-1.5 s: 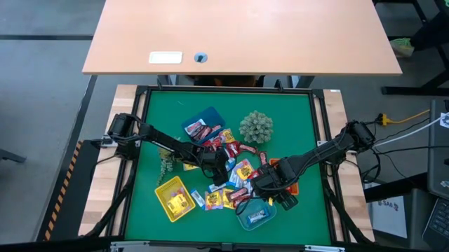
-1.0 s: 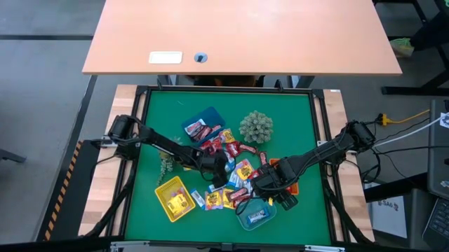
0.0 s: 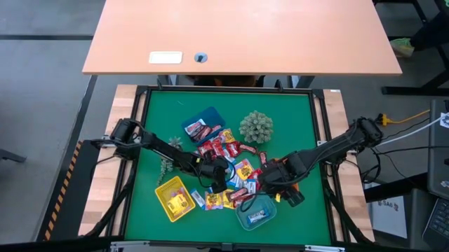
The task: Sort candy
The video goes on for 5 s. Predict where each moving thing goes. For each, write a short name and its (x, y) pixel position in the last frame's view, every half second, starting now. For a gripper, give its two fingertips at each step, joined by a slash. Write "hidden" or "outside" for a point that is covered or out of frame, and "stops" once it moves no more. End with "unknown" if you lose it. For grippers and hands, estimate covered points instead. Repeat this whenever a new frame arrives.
blue and white candy bar: (234, 180) (234, 180) (234, 180) (234, 180) (234, 180) (234, 181) (235, 182) (241, 185) (254, 203) (255, 208) (253, 208)
robot's left gripper: (224, 170)/(225, 174) (228, 174)/(229, 178) (229, 178)/(230, 182) (228, 176)/(229, 187) (229, 177)/(229, 187) (230, 179)/(230, 186) (230, 181)/(230, 185) (241, 187)/(241, 192) (253, 201)/(252, 205) (253, 211)/(251, 216) (255, 209)/(254, 215)

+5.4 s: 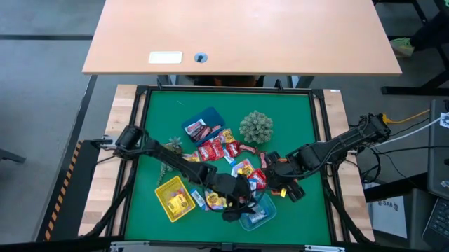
brown candy bar: (263, 160) (263, 160) (263, 160) (263, 160) hidden hidden hidden hidden (248, 159) (235, 142) (218, 118)
robot's left gripper: (256, 203)/(254, 212) (256, 184)/(255, 192) (235, 152)/(235, 161) (232, 140)/(234, 149) (233, 140)/(234, 149) (233, 140)/(234, 149) (233, 141)/(234, 150) (232, 141)/(234, 150) (222, 142)/(223, 151) (213, 149)/(214, 158) (213, 150)/(214, 159)
robot's right gripper: (277, 187)/(271, 177) (276, 170)/(271, 160) (273, 151)/(273, 140) (264, 150)/(269, 143) (263, 157)/(269, 151) (262, 162)/(267, 156) (259, 164)/(265, 157) (261, 161)/(264, 158) (254, 164)/(256, 162) (231, 148)/(232, 145) (212, 114)/(213, 110)

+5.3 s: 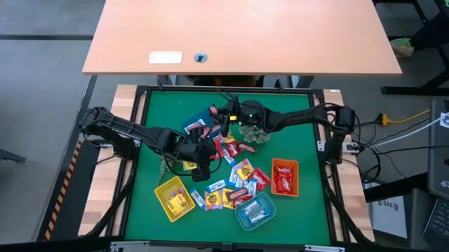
brown candy bar: (214, 112) (212, 116) stops
red candy packet: hidden hidden (207, 150) (208, 150) (208, 149) (209, 149) (210, 147) (211, 146) (212, 145) (213, 145) (217, 147)
robot's left gripper: (213, 150)/(214, 159) (213, 150)/(214, 159) (210, 152)/(212, 160) (207, 154)/(209, 162) (210, 155)/(211, 163) (208, 151)/(209, 158) (207, 149)/(208, 155) (207, 150)/(208, 152) (209, 151)/(209, 151) (212, 152)/(212, 152) (217, 153)/(217, 153)
robot's right gripper: (210, 114)/(212, 111) (209, 118)/(213, 109) (211, 121)/(214, 110) (231, 122)/(233, 109) (236, 127)/(238, 114) (236, 127)/(238, 115) (236, 127)/(238, 115) (236, 128)/(238, 115) (237, 131)/(237, 118) (241, 142)/(240, 130) (236, 154)/(235, 141)

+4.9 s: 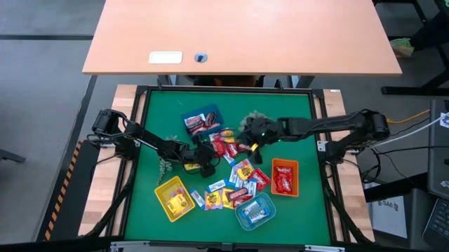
red candy packet: (220, 146) (220, 146) (221, 147) (222, 147) (223, 146) (224, 147) (226, 148) (227, 149) stops
red candy packet: (217, 147) (217, 147) (217, 148) (218, 147) (219, 147) (220, 148) (222, 149) (224, 150) stops
robot's left gripper: (217, 153)/(217, 153) (217, 154)/(217, 154) (218, 153)/(219, 157) (217, 148)/(219, 156) (217, 148)/(220, 154) (218, 149)/(219, 150) (222, 151)/(222, 151) (228, 155)/(228, 155) (230, 157)/(230, 157) stops
robot's right gripper: (238, 152)/(237, 139) (227, 158)/(227, 146) (227, 158)/(226, 146) (226, 158)/(226, 146) (226, 158)/(226, 146) (226, 158)/(226, 146) (226, 158)/(226, 146) (228, 159)/(226, 146) (232, 160)/(230, 147) (232, 157)/(231, 150) (232, 156)/(231, 156)

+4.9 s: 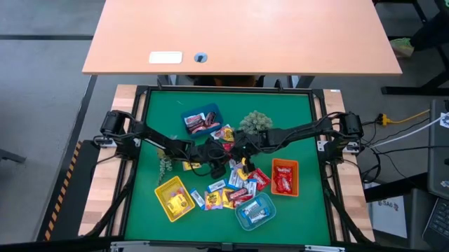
red candy packet: (229, 150) (231, 151) hidden hidden hidden (282, 180) stops
robot's left gripper: (231, 159)/(231, 159) (231, 159)/(231, 160) (231, 157)/(233, 163) (230, 158)/(232, 163) (230, 157)/(232, 162) (227, 154)/(229, 163) (222, 152)/(223, 162) (220, 152)/(220, 161) (219, 151)/(219, 155) (219, 150)/(219, 150) (223, 155)/(223, 155)
robot's right gripper: (232, 156)/(231, 155) (232, 156)/(232, 156) (243, 161)/(243, 161) (269, 169)/(269, 169) (285, 173)/(285, 173) (287, 178)/(286, 173) (287, 181)/(284, 171) (287, 181)/(284, 171) (287, 181)/(284, 171) (286, 181)/(283, 171) (270, 180)/(267, 170)

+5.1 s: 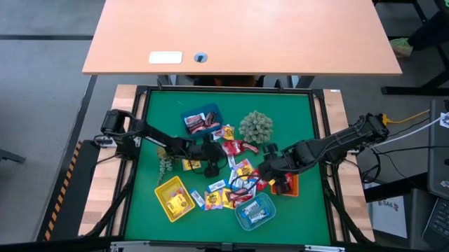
red candy packet: (229, 148) (232, 157) hidden hidden hidden hidden hidden (270, 169) (280, 180) (282, 185) (282, 185)
robot's left gripper: (224, 157)/(224, 157) (232, 164)/(232, 164) (234, 168)/(234, 168) (234, 168)/(234, 168) (234, 168)/(234, 168) (234, 166)/(234, 171) (233, 165)/(234, 171) (233, 166)/(234, 171) (233, 166)/(234, 171) (228, 173)/(228, 181) (223, 178)/(224, 188)
robot's right gripper: (266, 177)/(263, 167) (250, 176)/(246, 166) (242, 170)/(239, 160) (241, 166)/(240, 164) (241, 165)/(241, 165) (241, 165)/(241, 165) (258, 164)/(258, 164) (277, 170)/(277, 170) (289, 175)/(288, 174) (289, 179)/(286, 169) (286, 181)/(283, 169)

